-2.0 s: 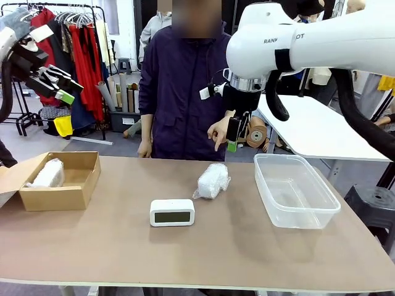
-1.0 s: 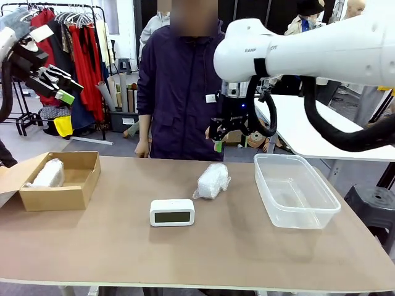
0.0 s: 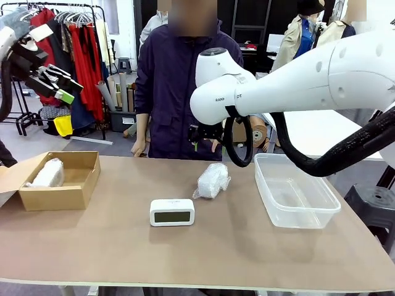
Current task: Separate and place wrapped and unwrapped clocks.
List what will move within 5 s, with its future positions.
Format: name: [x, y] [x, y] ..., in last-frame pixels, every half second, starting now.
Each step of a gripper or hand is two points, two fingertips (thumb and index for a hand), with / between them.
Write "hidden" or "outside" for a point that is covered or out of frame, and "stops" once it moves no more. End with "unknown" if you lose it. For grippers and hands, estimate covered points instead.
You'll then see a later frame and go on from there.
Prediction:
hand on the left: [136, 156]/[133, 154] [135, 155]/[131, 152] [123, 144]/[119, 142] [118, 133]/[110, 129] [121, 125]/[109, 115] [124, 125]/[114, 119] [126, 127]/[119, 123] [132, 133]/[127, 133] [138, 139]/[134, 142] [142, 144]/[140, 149] [143, 146]/[143, 150]
hand on the right: [206, 138]/[213, 152] [206, 138]/[212, 150] [207, 139]/[214, 152] [208, 139]/[215, 153] [208, 139]/[215, 153] [208, 139]/[216, 153] [209, 139]/[216, 153] [210, 140]/[218, 153] [212, 140]/[219, 152] stops
robot's right gripper: [224, 152]/[200, 149] [224, 153]/[200, 150] [224, 153]/[200, 150] [224, 154]/[200, 150] [224, 167]/[203, 160] [224, 169]/[203, 162] [224, 151]/[201, 146] [238, 132]/[215, 132] [251, 109]/[242, 112] [260, 95]/[255, 92] [260, 95]/[256, 92]

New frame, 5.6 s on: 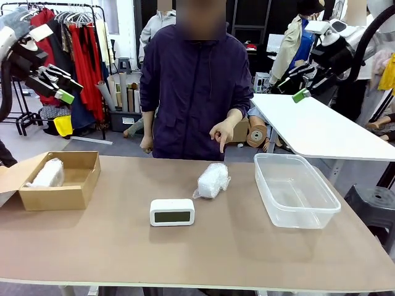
robot's left gripper: [73, 101]/[82, 90] [73, 101]/[82, 90] [96, 114]/[104, 106] [130, 141]/[129, 132] [137, 148]/[135, 138] [141, 156]/[136, 147] [159, 176]/[145, 164] [167, 172]/[153, 161] [165, 161]/[149, 150] [184, 155]/[166, 148] [202, 147]/[183, 144]

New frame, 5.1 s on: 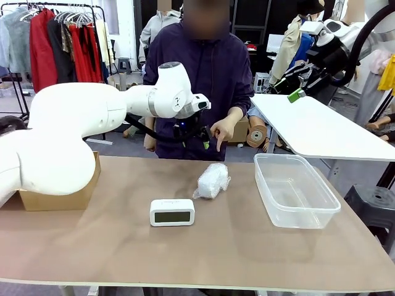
bubble-wrapped clock: [212, 181] [212, 181] [212, 181] [212, 181] [212, 181] [210, 182] [208, 180] [187, 154] [163, 127] [146, 98] [139, 83]
hand on the right: [213, 136]/[218, 151] [215, 137]/[220, 150] [218, 139]/[222, 151] [221, 144]/[224, 153] [229, 158]/[232, 161] outside outside outside outside outside outside
robot's left gripper: [206, 147]/[187, 145] [223, 158]/[205, 155] [229, 166]/[210, 161] [225, 171]/[206, 165] [220, 177]/[202, 171] [217, 179]/[206, 175] [214, 179]/[204, 176] [195, 155]/[187, 150] [169, 129]/[164, 122] [152, 101]/[147, 90] [143, 81]/[136, 69]

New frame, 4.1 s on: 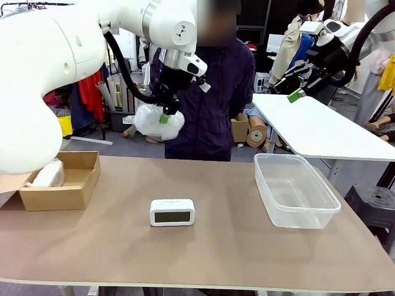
bubble-wrapped clock: [159, 122] [143, 92] [138, 81] [137, 80] [138, 80] [137, 86] [127, 83] [104, 46] [56, 49] [37, 69] [42, 56]
robot's left gripper: [165, 124]/[160, 116] [149, 94]/[144, 84] [143, 81]/[137, 69] [145, 83]/[139, 72] [145, 83]/[139, 72] [148, 91]/[139, 81] [138, 90]/[125, 82] [118, 43]/[103, 31] [67, 59]/[47, 45] [57, 57]/[33, 39] [65, 52]/[41, 35]

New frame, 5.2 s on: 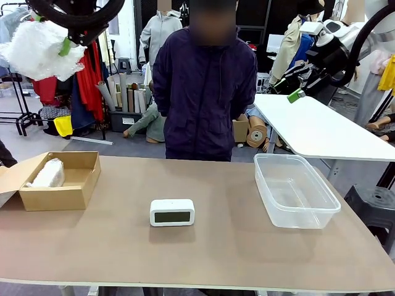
bubble-wrapped clock: [44, 51] [30, 88] [15, 126] [13, 138] [12, 134] [23, 138] [48, 147] [74, 156] [84, 160] [87, 157] [81, 158]
robot's left gripper: [63, 53]/[40, 35] [44, 78]/[18, 65] [26, 122]/outside [26, 132]/outside [25, 129]/outside [26, 129]/outside [65, 124]/[43, 123] [89, 142]/[71, 143] [93, 153]/[75, 154] [95, 150]/[78, 150] [91, 151]/[77, 149]

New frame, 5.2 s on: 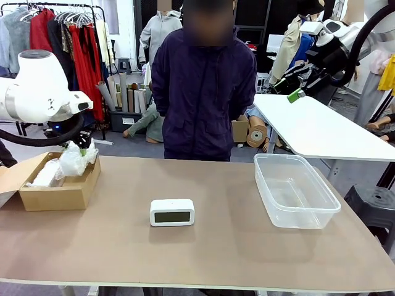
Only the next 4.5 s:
bubble-wrapped clock: [77, 160] [73, 167] [73, 170] [72, 174] stops
robot's left gripper: [83, 154]/[69, 152] [81, 161]/[67, 159] [81, 172]/[67, 171] [84, 171]/[63, 169] [88, 167]/[62, 166] [88, 168]/[62, 167] [92, 169]/[68, 167] [112, 158]/[97, 159] [120, 132]/[115, 128] [116, 111]/[123, 102]

